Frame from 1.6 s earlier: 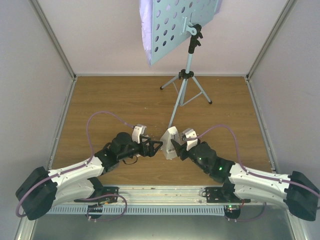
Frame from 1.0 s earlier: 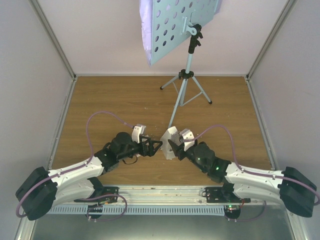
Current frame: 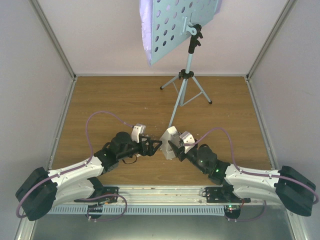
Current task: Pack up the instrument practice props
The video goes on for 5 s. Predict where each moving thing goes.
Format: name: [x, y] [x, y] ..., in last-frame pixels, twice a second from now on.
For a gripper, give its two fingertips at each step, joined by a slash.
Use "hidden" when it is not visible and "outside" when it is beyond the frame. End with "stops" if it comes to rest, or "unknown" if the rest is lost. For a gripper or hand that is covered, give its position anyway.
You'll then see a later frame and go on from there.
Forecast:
white metronome: [170, 143] [169, 143] [168, 143] [168, 143] [169, 143] [170, 143] [170, 143] [170, 143] [157, 133] [156, 131] [155, 131]
robot's left gripper: [149, 138]/[161, 142] [149, 138]/[161, 142] [150, 138]/[161, 142] [150, 138]/[161, 142] [151, 128]/[164, 136] [166, 119]/[179, 132] [170, 127]/[177, 135] [169, 126]/[175, 132] [152, 118]/[161, 120] [149, 116]/[162, 118] [135, 108]/[155, 109]
robot's right gripper: [169, 141]/[178, 133] [168, 141]/[177, 133] [167, 141]/[176, 133] [163, 144]/[176, 133] [167, 140]/[182, 127] [190, 108]/[209, 104] [192, 117]/[210, 116] [190, 121]/[207, 119] [174, 136]/[190, 131] [162, 146]/[178, 140] [152, 147]/[169, 142]

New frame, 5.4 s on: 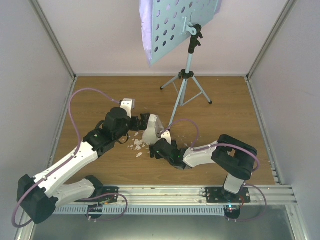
robot's left gripper: [131, 112]/[149, 114] [136, 115]/[153, 118] [143, 117]/[158, 121] [146, 122]/[160, 126] [143, 122]/[157, 126] [139, 122]/[154, 125] [138, 121]/[153, 124] [136, 120]/[151, 122] [136, 121]/[150, 123] [144, 117]/[160, 121] [144, 115]/[162, 117]
robot's right gripper: [150, 146]/[167, 142] [151, 145]/[167, 142] [152, 146]/[169, 142] [161, 144]/[176, 141] [154, 149]/[169, 142] [151, 147]/[167, 142] [148, 144]/[164, 139] [151, 142]/[162, 139] [148, 145]/[164, 139] [176, 130]/[193, 129] [191, 129]/[208, 132]

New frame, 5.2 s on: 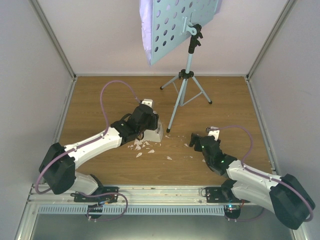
white metronome: [153, 128] [144, 128] [132, 128] [126, 128] stops
light blue music stand: [186, 50] [186, 50] [186, 50] [186, 50] [186, 50] [186, 50] [186, 52] [179, 61] [169, 70] stops
sheet music page: [198, 9] [198, 9] [198, 9] [198, 9] [198, 9] [198, 9] [197, 10] [183, 14] [165, 20] stops
sheet music page: [159, 24] [159, 24] [159, 24] [159, 24] [159, 24] [159, 24] [160, 26] [157, 36] [153, 49] stops
robot's left gripper: [148, 116]/[158, 117] [136, 114]/[146, 116] [117, 115]/[127, 116] [116, 105]/[134, 109] [110, 86]/[130, 94] [112, 93]/[132, 101] [118, 93]/[136, 102] [121, 94]/[138, 105] [122, 95]/[139, 105] [121, 96]/[138, 106] [117, 95]/[135, 104]
robot's right gripper: [193, 134]/[210, 137] [195, 133]/[212, 137] [193, 133]/[209, 137] [186, 117]/[204, 116] [189, 71]/[203, 68] [187, 59]/[191, 57] [189, 60]/[192, 59] [182, 73]/[184, 70] [173, 81]/[174, 78] [181, 82]/[194, 74] [173, 110]/[185, 108]

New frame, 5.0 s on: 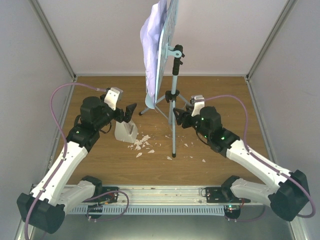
light blue music stand: [169, 70] [171, 70] [180, 71] [181, 76] [171, 85] [183, 79] [187, 67] [181, 63] [198, 63] [219, 59] [219, 59]
sheet music page: [165, 20] [167, 22] [175, 28] [169, 30] [155, 35] [165, 31] [160, 29] [146, 33] [167, 38] [187, 32] [187, 32]
sheet music page: [153, 49] [158, 50] [179, 54] [179, 65] [165, 85] [187, 67] [214, 53] [223, 43] [249, 40] [270, 36] [270, 36]
robot's left gripper: [118, 95]/[136, 104] [117, 95]/[135, 104] [133, 98]/[146, 110] [161, 106]/[167, 116] [167, 107]/[171, 113] [171, 107]/[172, 110] [172, 108]/[174, 110] [170, 110]/[172, 111] [176, 115]/[182, 118] [165, 109]/[179, 114] [148, 105]/[163, 112]
robot's right gripper: [174, 109]/[186, 107] [168, 108]/[174, 107] [179, 108]/[181, 107] [180, 114]/[182, 113] [179, 116]/[180, 114] [182, 113]/[184, 111] [186, 107]/[189, 104] [181, 101]/[185, 98] [192, 105]/[206, 100] [214, 96]/[231, 98] [208, 105]/[223, 105]

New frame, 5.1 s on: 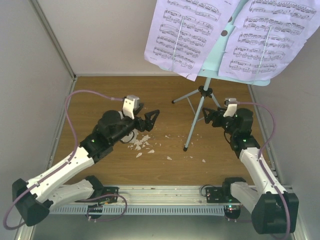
sheet music page: [187, 32] [187, 32] [187, 32] [187, 32] [187, 33] [173, 39] [128, 58] [122, 80] [119, 96] [117, 101] [117, 101]
robot's left gripper: [143, 104]/[159, 111] [133, 78]/[146, 86] [138, 63]/[144, 69] [143, 54]/[145, 57] [149, 55]/[150, 56] [143, 56]/[143, 56] [105, 81]/[105, 81] [107, 106]/[107, 106] [110, 120]/[111, 119] [98, 119]/[108, 110] [84, 102]/[97, 93]
robot's right gripper: [203, 109]/[217, 109] [173, 123]/[182, 113] [169, 71]/[181, 62] [169, 51]/[177, 47] [169, 43]/[172, 42] [170, 42]/[171, 42] [171, 42]/[171, 42] [170, 43]/[170, 43] [168, 45]/[171, 43] [167, 59]/[177, 48] [189, 72]/[206, 55]

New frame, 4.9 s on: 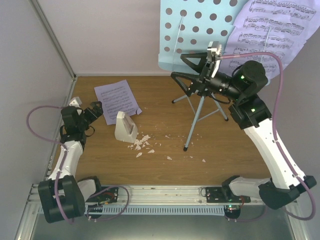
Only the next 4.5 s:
sheet music page: [270, 36] [270, 36] [270, 36] [269, 36] [266, 35] [266, 36] [265, 35] [264, 36] [250, 37] [153, 33]
robot's left gripper: [88, 112]/[100, 102] [113, 74]/[128, 75] [194, 75]/[204, 88] [212, 78]/[220, 90] [208, 75]/[219, 83] [210, 70]/[220, 76] [218, 71]/[224, 76] [226, 74]/[226, 74] [219, 72]/[219, 72] [136, 66]/[136, 67]
robot's right gripper: [173, 74]/[182, 56] [233, 52]/[263, 45] [252, 47]/[284, 51] [256, 54]/[276, 57] [251, 55]/[265, 55] [257, 55]/[258, 55] [255, 55]/[256, 55] [253, 56]/[254, 56] [251, 59]/[252, 59] [245, 59]/[254, 58]

